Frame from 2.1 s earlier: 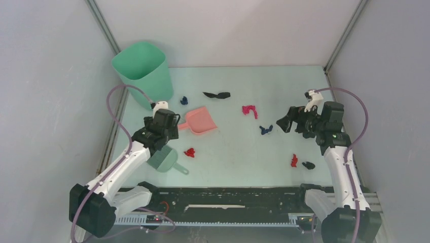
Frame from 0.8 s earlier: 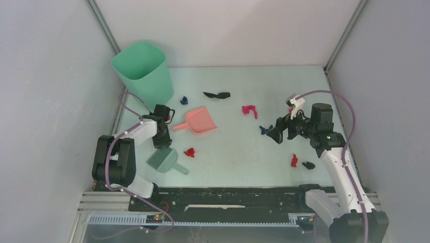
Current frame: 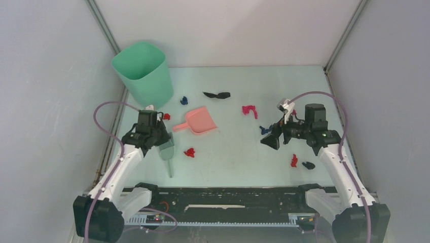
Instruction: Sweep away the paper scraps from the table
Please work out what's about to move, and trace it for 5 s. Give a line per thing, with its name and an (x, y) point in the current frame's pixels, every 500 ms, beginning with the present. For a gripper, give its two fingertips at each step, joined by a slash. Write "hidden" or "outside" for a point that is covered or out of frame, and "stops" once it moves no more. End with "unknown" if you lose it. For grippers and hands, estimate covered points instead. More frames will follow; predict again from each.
green hand brush: (167, 152) (177, 152) (187, 145) (192, 142) (194, 142) (204, 143) (224, 164) (223, 169) (225, 163) (226, 155) (225, 157)
robot's left gripper: (170, 137)/(170, 137) (173, 137)/(173, 137) (180, 132)/(180, 132) (183, 131)/(183, 131) (184, 131)/(184, 131) (181, 127)/(191, 122) (207, 145)/(215, 155) (220, 155)/(220, 155) (220, 153)/(220, 153) (220, 145)/(220, 145) (217, 140)/(222, 146)
robot's right gripper: (261, 141)/(269, 130) (238, 135)/(244, 126) (192, 144)/(203, 131) (187, 142)/(196, 131) (192, 141)/(194, 138) (212, 137)/(212, 137) (231, 158)/(231, 158) (229, 160)/(229, 160) (238, 161)/(238, 154) (244, 162)/(244, 155) (247, 158)/(247, 158)

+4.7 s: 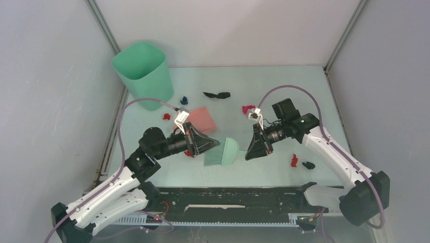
green hand brush: (226, 152) (225, 161) (225, 165) (228, 166) (231, 167) (231, 165) (231, 165) (236, 156) (242, 148) (246, 144) (248, 143)
robot's left gripper: (220, 142)/(220, 142) (220, 140)/(226, 149) (229, 155)/(230, 156) (230, 158)/(230, 158) (234, 153)/(234, 153) (232, 153)/(232, 154) (232, 152)/(232, 152) (222, 140)/(231, 144) (178, 127)/(198, 131) (173, 123)/(191, 123) (174, 124)/(190, 123)
robot's right gripper: (245, 157)/(245, 156) (246, 163)/(246, 163) (245, 168)/(245, 168) (250, 158)/(250, 153) (251, 157)/(250, 153) (253, 154)/(252, 151) (253, 153)/(252, 151) (254, 149)/(254, 149) (261, 141)/(261, 141) (263, 139)/(263, 139) (264, 139)/(264, 139)

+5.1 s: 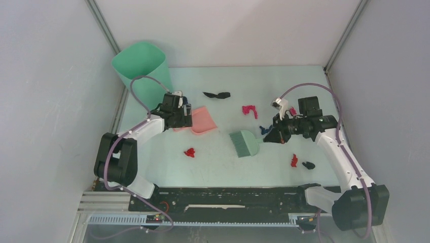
green hand brush: (248, 143) (248, 143) (249, 143) (249, 143) (250, 142) (254, 140) (266, 138) (283, 166) (293, 165) (301, 144) (316, 124)
pink dustpan: (199, 121) (200, 123) (201, 124) (201, 124) (202, 123) (206, 115) (206, 121) (211, 130) (228, 147) (252, 158) (265, 165)
long red paper scrap: (294, 160) (294, 160) (294, 160) (294, 160) (294, 160) (294, 160) (294, 160) (294, 160) hidden (302, 149) (301, 149)
robot's left gripper: (176, 124)/(191, 123) (190, 137)/(205, 140) (189, 138)/(202, 140) (191, 139)/(201, 141) (194, 139)/(200, 140) (197, 127)/(201, 128) (192, 143)/(196, 145) (195, 149)/(198, 151) (206, 162)/(210, 165) (229, 163)/(231, 167) (247, 169)/(249, 173)
robot's right gripper: (264, 139)/(264, 139) (265, 139)/(265, 139) (265, 139)/(265, 139) (265, 139)/(265, 139) (266, 139)/(266, 139) (268, 139)/(268, 139) (282, 132)/(282, 132) (296, 167)/(296, 167) (306, 156)/(306, 156) (310, 138)/(310, 138) (327, 122)/(327, 122)

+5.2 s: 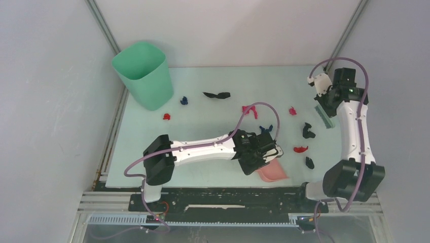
green hand brush: (325, 115) (307, 127) (291, 135) (286, 140) (292, 128) (274, 135) (271, 119) (269, 101) (258, 111) (251, 130) (285, 121)
pink dustpan: (269, 168) (267, 167) (273, 165) (266, 166) (253, 166) (256, 164) (246, 159) (235, 155) (238, 151) (244, 146) (254, 146)
large magenta paper scrap: (250, 111) (250, 111) (250, 111) (250, 111) (250, 111) (250, 111) (250, 111) (250, 111) (248, 125) (247, 143) (258, 145)
twisted blue paper scrap: (266, 130) (266, 130) (266, 130) (266, 130) (266, 130) (259, 131) (255, 134) (251, 136) (251, 139) (251, 143) (262, 145)
large crumpled black paper scrap: (308, 131) (303, 135) hidden hidden (274, 146) (267, 149) (253, 150) (240, 151) (241, 150) (245, 148) (254, 149)
robot's left gripper: (248, 169)/(250, 173) (245, 167)/(246, 171) (253, 165)/(255, 169) (245, 166)/(247, 170) (228, 168)/(230, 172) (235, 166)/(237, 170) (233, 162)/(236, 166) (213, 162)/(217, 165) (213, 164)/(216, 167) (224, 154)/(227, 157) (231, 153)/(234, 156)
robot's right gripper: (330, 112)/(330, 112) (312, 122)/(312, 122) (292, 134)/(292, 134) (291, 139)/(291, 139) (308, 118)/(308, 118) (282, 126)/(282, 126) (285, 114)/(285, 114) (277, 97)/(277, 97) (254, 99)/(254, 99) (252, 122)/(252, 122) (273, 110)/(273, 110)

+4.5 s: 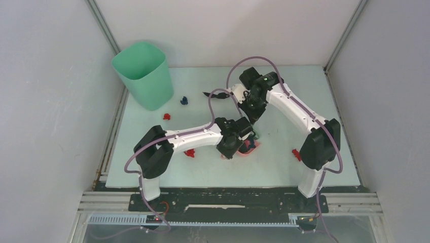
green hand brush: (251, 130) (287, 121) (300, 126) (291, 146) (288, 144) (294, 135) (303, 116) (299, 101) (283, 118) (290, 119) (287, 123)
pink dustpan: (244, 146) (255, 146) (265, 152) (273, 164) (270, 162) (265, 156) (262, 148) (262, 145) (263, 143) (261, 141) (254, 133)
large magenta paper scrap: (247, 143) (258, 145) (269, 152) (279, 163) (270, 162) (263, 157) (261, 148) (261, 144) (262, 142) (259, 140) (253, 132)
twisted blue paper scrap: (251, 144) (263, 145) (273, 152) (283, 165) (273, 163) (266, 156) (264, 147) (265, 144) (266, 142) (262, 141) (254, 134)
long red paper scrap: (296, 154) (296, 154) (293, 156) (286, 159) (272, 161) (262, 158) (259, 150) (259, 147) (260, 145) (257, 144) (251, 136)
large crumpled black paper scrap: (245, 148) (255, 149) (264, 155) (273, 167) (269, 165) (264, 159) (263, 150) (264, 147) (264, 144) (261, 143) (254, 136)
small magenta paper scrap: hidden (292, 111) (292, 111) (292, 111) (292, 111) (292, 111) (292, 111) (291, 112) (279, 126) (269, 133) (259, 129)
robot's left gripper: (224, 154)/(228, 157) (232, 153)/(235, 156) (242, 165)/(244, 169) (251, 166)/(253, 170) (245, 165)/(247, 169) (242, 160)/(244, 164) (242, 151)/(245, 155) (240, 152)/(243, 155) (244, 149)/(247, 152) (239, 151)/(242, 154) (234, 144)/(238, 147)
robot's right gripper: (253, 122)/(253, 122) (278, 110)/(278, 110) (330, 130)/(330, 130) (299, 141)/(299, 141) (293, 139)/(293, 139) (306, 133)/(306, 133) (315, 107)/(315, 107) (305, 96)/(305, 96) (283, 117)/(283, 117) (296, 114)/(296, 114) (300, 123)/(300, 123)

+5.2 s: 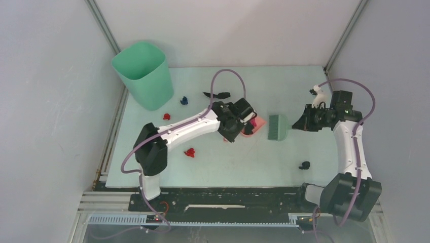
green hand brush: (280, 128) (278, 129) (277, 129) (278, 129) (279, 130) (279, 130) (279, 130) (278, 130) (274, 131) (269, 132) (234, 101)
pink dustpan: (249, 126) (233, 96) (213, 72) (184, 47) (149, 37) (141, 29) (142, 29) (154, 49) (177, 104) (197, 158) (178, 155)
large magenta paper scrap: (248, 125) (232, 94) (213, 70) (184, 46) (149, 40) hidden hidden hidden hidden hidden hidden
twisted blue paper scrap: (249, 126) (233, 97) (214, 72) (185, 49) (151, 48) (147, 82) (150, 115) (152, 132) stops
long red paper scrap: (246, 129) (229, 100) (211, 75) (188, 54) hidden hidden hidden hidden hidden hidden hidden
large crumpled black paper scrap: (249, 128) (232, 99) (213, 74) (184, 51) (150, 44) hidden hidden hidden hidden hidden hidden
small magenta paper scrap: (253, 121) (236, 91) (216, 66) (185, 42) (148, 35) hidden hidden hidden hidden hidden hidden
robot's left gripper: (227, 137)/(230, 139) (213, 112)/(217, 114) (198, 92)/(203, 93) (179, 71)/(184, 70) (166, 61)/(167, 58) (159, 46)/(156, 44) (158, 46)/(155, 45) (178, 53)/(178, 50) (194, 121)/(199, 121) (177, 178)/(182, 180) (167, 182)/(171, 183)
robot's right gripper: (294, 127)/(294, 127) (292, 128)/(292, 128) (292, 129)/(292, 129) (292, 129)/(292, 129) (293, 129)/(293, 129) (293, 129)/(293, 129) (293, 129)/(293, 129) (293, 129)/(293, 129) (293, 129)/(293, 129) (282, 131)/(282, 131) (248, 96)/(248, 96)

